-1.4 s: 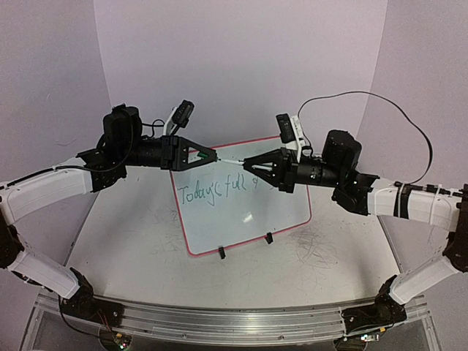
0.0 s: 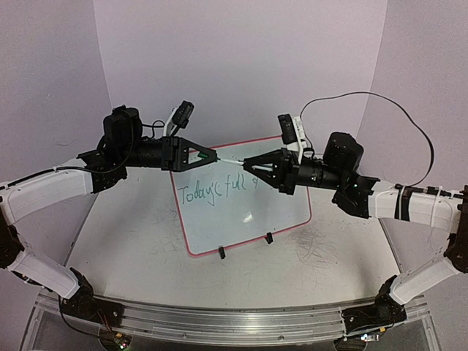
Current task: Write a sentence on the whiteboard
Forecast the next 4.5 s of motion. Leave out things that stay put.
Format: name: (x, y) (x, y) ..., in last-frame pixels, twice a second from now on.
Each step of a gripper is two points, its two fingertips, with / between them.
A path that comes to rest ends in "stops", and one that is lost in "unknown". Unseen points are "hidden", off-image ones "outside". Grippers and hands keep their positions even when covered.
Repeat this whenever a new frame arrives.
white marker pen: (245, 164) (241, 165) (234, 161) (224, 156) (214, 145) hidden hidden hidden (326, 228) (326, 228)
green marker cap: (207, 156) (207, 156) (204, 153) (201, 150) (195, 140) hidden hidden hidden (325, 214) (325, 214)
left gripper: (216, 153)/(216, 159) (216, 152)/(216, 159) (213, 148)/(213, 155) (210, 145)/(211, 153) (201, 133)/(201, 140) (194, 130)/(195, 137) (187, 127)/(188, 133) (178, 118)/(180, 125) (165, 102)/(167, 108) (135, 73)/(138, 79)
right gripper: (244, 160)/(244, 167) (240, 161)/(239, 168) (233, 157)/(232, 165) (224, 153)/(222, 159) (230, 151)/(228, 157) (268, 175)/(267, 182) (306, 199)/(306, 206) (330, 210)/(328, 217) (336, 204)/(334, 213) (397, 99)/(396, 103)

